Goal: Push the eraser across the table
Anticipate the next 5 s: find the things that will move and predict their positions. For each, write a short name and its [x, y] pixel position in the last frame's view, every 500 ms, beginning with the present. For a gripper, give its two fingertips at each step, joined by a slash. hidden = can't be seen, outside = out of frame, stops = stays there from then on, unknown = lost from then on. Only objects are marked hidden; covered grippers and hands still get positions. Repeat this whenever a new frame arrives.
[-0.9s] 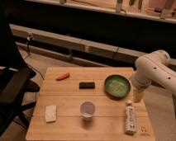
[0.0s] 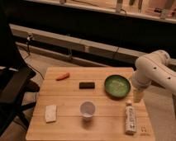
robot's right gripper: [135, 101]/[130, 81] [135, 101]/[130, 81] [135, 101]/[130, 81] [134, 98]/[129, 79] [134, 97]/[128, 78] [133, 95]/[127, 76] [131, 93]/[125, 75] [130, 92]/[124, 74] [129, 91]/[123, 73] [127, 90]/[121, 72] [126, 89]/[119, 71]

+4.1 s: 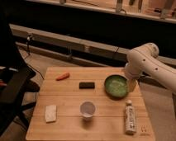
robot's right gripper: [129, 91]/[123, 73] [127, 90]/[121, 72] [126, 89]/[119, 71] [125, 88]/[118, 71] [124, 88]/[117, 70] [123, 87]/[116, 70] [122, 86]/[114, 70] [122, 86]/[114, 69] [121, 86]/[113, 69] [120, 85]/[112, 69] [119, 85]/[111, 68]

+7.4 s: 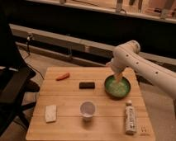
robot's right gripper: [116, 82]/[107, 67] [111, 79]/[107, 71] [107, 76]/[106, 75] [101, 78]/[100, 77] [97, 81]/[96, 80] [96, 83]/[95, 83] [94, 85]/[94, 84] [94, 84]/[94, 84] [94, 84]/[93, 83] [93, 84]/[92, 84] [92, 84]/[92, 84]

